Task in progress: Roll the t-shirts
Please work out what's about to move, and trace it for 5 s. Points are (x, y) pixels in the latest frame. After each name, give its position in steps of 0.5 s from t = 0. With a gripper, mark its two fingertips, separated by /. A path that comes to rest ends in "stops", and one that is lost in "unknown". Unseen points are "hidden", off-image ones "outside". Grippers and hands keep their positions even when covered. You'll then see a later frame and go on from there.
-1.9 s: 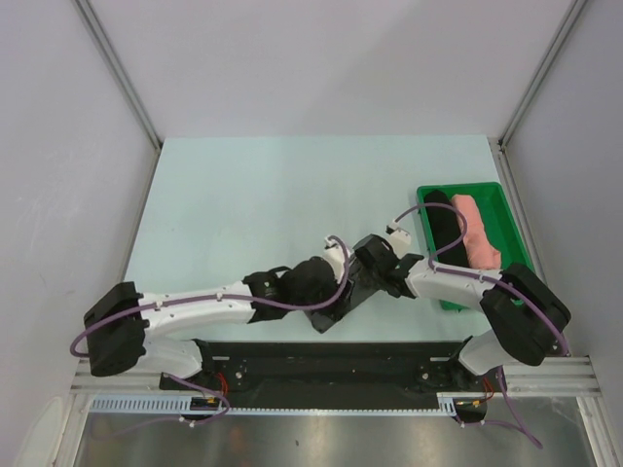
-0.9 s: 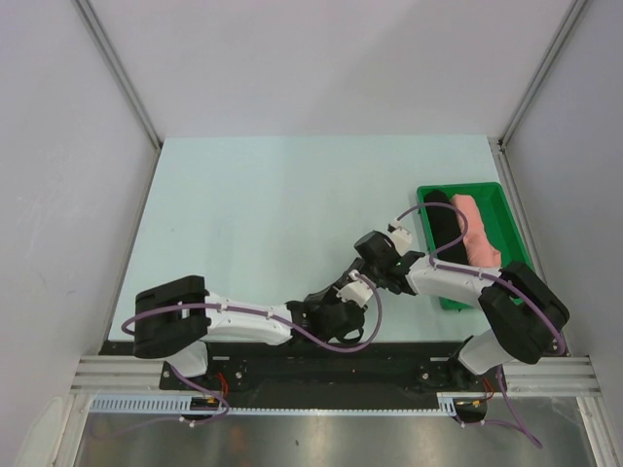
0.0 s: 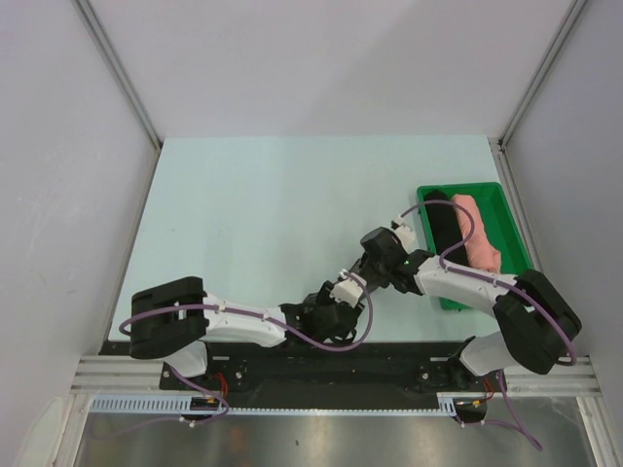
dark grey rolled t-shirt: (346, 295) (344, 295) (343, 295) (345, 293) (348, 291) (349, 290) (349, 290) (349, 290) (349, 290) (347, 291) (359, 290)
robot's left gripper: (333, 304)/(350, 316) (331, 302)/(347, 312) (331, 300)/(346, 308) (332, 298)/(344, 304) (344, 297)/(354, 299) (347, 297)/(356, 298) (347, 297)/(355, 297) (347, 298)/(353, 298) (348, 298)/(352, 298) (347, 298)/(352, 298) (329, 295)/(340, 298)
robot's right gripper: (357, 268)/(369, 274) (374, 250)/(391, 262) (364, 278)/(382, 286) (357, 283)/(373, 292) (364, 270)/(382, 280) (368, 260)/(395, 274) (361, 276)/(385, 289) (357, 279)/(376, 293) (350, 279)/(365, 291) (351, 282)/(356, 285) (364, 281)/(369, 282)

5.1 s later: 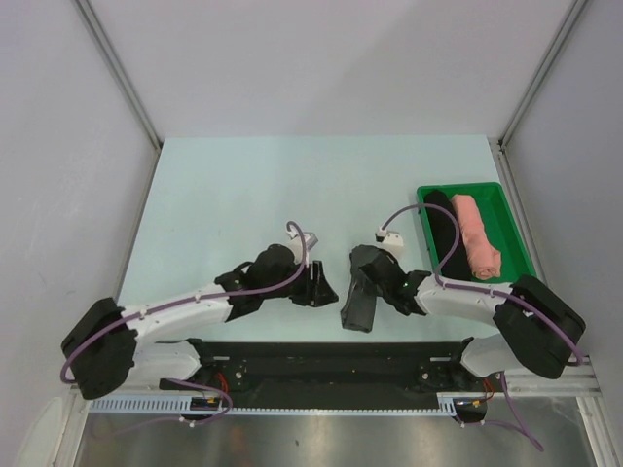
dark grey rolled t-shirt: (362, 290) (396, 253) (453, 212) (488, 197) (508, 205) (494, 224) (497, 225) (497, 228) (497, 229) (497, 231) (501, 233)
robot's left gripper: (325, 294)/(337, 297) (310, 284)/(322, 289) (301, 287)/(312, 295) (293, 281)/(302, 290) (290, 279)/(300, 287) (290, 278)/(299, 286) stops
robot's right gripper: (366, 280)/(371, 281) (389, 253)/(394, 252) (446, 205)/(451, 205) (489, 182)/(493, 183) (501, 196)/(503, 197) (491, 218)/(494, 220) (488, 220)/(492, 221) (496, 222)/(501, 222) (496, 225)/(501, 225) (497, 224)/(504, 224) (495, 219)/(511, 219)

